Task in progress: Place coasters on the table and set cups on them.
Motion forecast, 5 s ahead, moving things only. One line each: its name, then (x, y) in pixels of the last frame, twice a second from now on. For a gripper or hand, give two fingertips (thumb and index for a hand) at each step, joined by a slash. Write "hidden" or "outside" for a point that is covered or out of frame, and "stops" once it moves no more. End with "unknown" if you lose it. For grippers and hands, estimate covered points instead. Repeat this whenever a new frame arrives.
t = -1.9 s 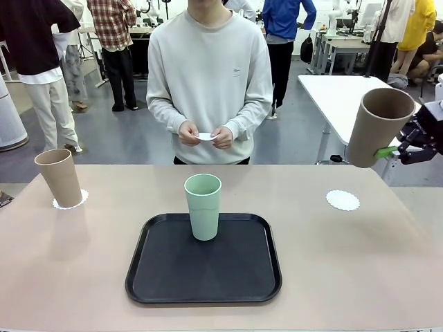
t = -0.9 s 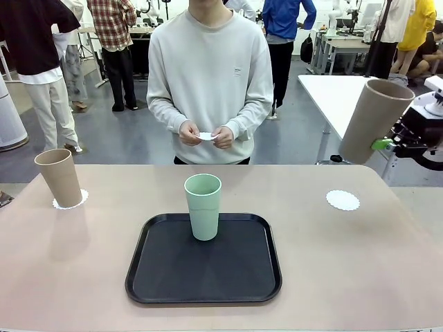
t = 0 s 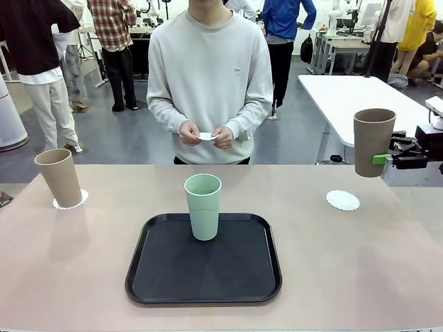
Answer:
brown cup: (373, 141) (374, 140) (371, 147) (361, 166) (358, 167) (351, 172) (351, 174) stops
robot's right gripper: (365, 145)/(373, 158) (366, 145)/(374, 159) (362, 151)/(370, 165) (354, 169)/(363, 184) (348, 168)/(355, 183) (344, 173)/(349, 187) (344, 175)/(349, 189) (345, 176)/(350, 190) (345, 176)/(351, 189) (345, 176)/(352, 191) (347, 178)/(355, 192)

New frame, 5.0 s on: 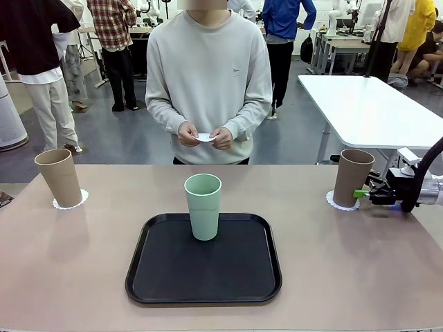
robot's right gripper: (347, 178)/(355, 192) (358, 190)/(364, 204) (392, 185)/(399, 201) (409, 181)/(419, 192) (395, 152)/(385, 154) (399, 149)/(388, 151) (399, 149)/(388, 151) (399, 149)/(388, 151) outside/(441, 190) outside/(431, 212) (442, 217)/(442, 208)

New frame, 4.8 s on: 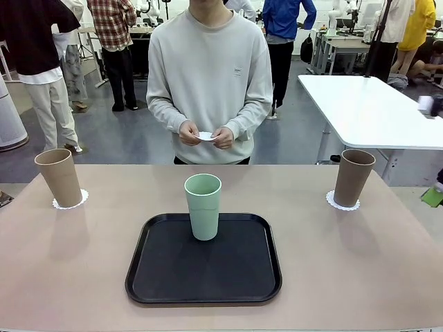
white scalloped coaster: (206, 136) (206, 136) (206, 136) (205, 138) (207, 158) hidden hidden hidden hidden hidden hidden
hand on the left: (199, 135)/(200, 140) (199, 135)/(200, 140) (199, 134)/(200, 140) (196, 135)/(198, 141) (192, 137)/(197, 140) (190, 137)/(197, 139) (192, 140)/(196, 143) (193, 144)/(194, 148) (192, 144)/(193, 149) (202, 148)/(201, 152) (214, 150)/(212, 156)
hand on the right: (212, 136)/(212, 141) (211, 135)/(211, 141) (211, 135)/(211, 140) (211, 138)/(211, 142) (213, 159)/(215, 164) (214, 177)/(219, 184) (209, 159)/(211, 165) (198, 143)/(197, 151) (192, 141)/(190, 152) (202, 144)/(195, 156) (212, 145)/(205, 159)
robot's right gripper: (440, 204)/(429, 204) (439, 208)/outside outside outside stops

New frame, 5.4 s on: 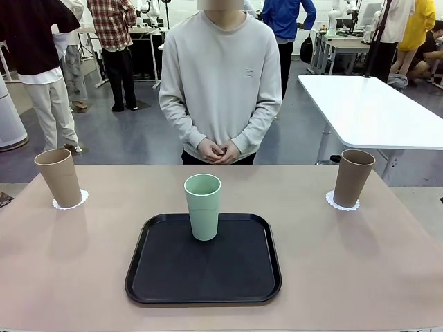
hand on the left: (224, 152)/(221, 158) (215, 144)/(219, 151) (206, 135)/(217, 143) (207, 145)/(213, 151) (209, 153)/(210, 158) stops
hand on the right: (219, 147)/(213, 163) (216, 141)/(207, 152) (213, 135)/(200, 142) (211, 146)/(200, 151) (210, 154)/(199, 158) stops
robot's left gripper: outside (25, 136)/(39, 136) (64, 173)/(70, 158) (70, 189)/(77, 173) (69, 184)/(75, 167) (84, 172)/(89, 158) (95, 160)/(102, 142) (102, 163)/(117, 144) (106, 169)/(120, 147) (119, 174)/(128, 149) (120, 183)/(131, 159)

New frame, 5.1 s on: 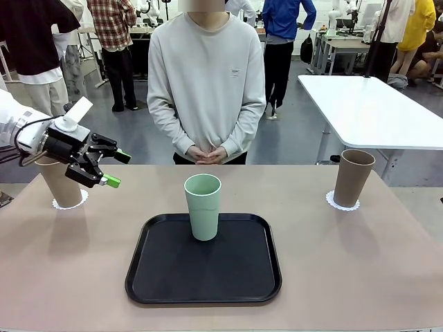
robot's left gripper: (118, 184)/(129, 161) (119, 183)/(130, 159) (127, 190)/(136, 165) (139, 194)/(146, 169) (148, 201)/(156, 176) (157, 203)/(164, 178) (167, 209)/(173, 183) (166, 212)/(172, 186) (167, 212)/(174, 186) (177, 217)/(184, 192) (180, 214)/(186, 189)

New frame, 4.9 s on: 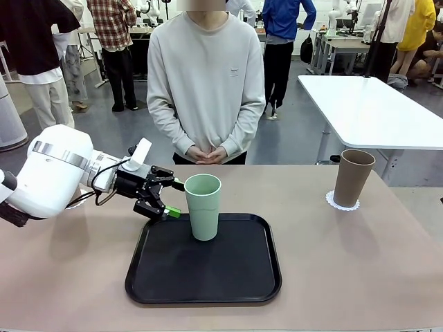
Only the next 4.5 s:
mint green cup: (204, 206) (204, 206) (204, 206) (204, 206) (204, 206) (204, 206) (205, 206) (206, 205) (209, 205) (213, 204)
robot's left gripper: (179, 214)/(186, 189) (184, 213)/(190, 188) (188, 215)/(194, 190) (191, 218)/(198, 193) (195, 223)/(202, 197) (195, 222)/(202, 197) (198, 216)/(204, 191) (200, 214)/(206, 189) (204, 215)/(211, 190) (209, 215)/(215, 190)

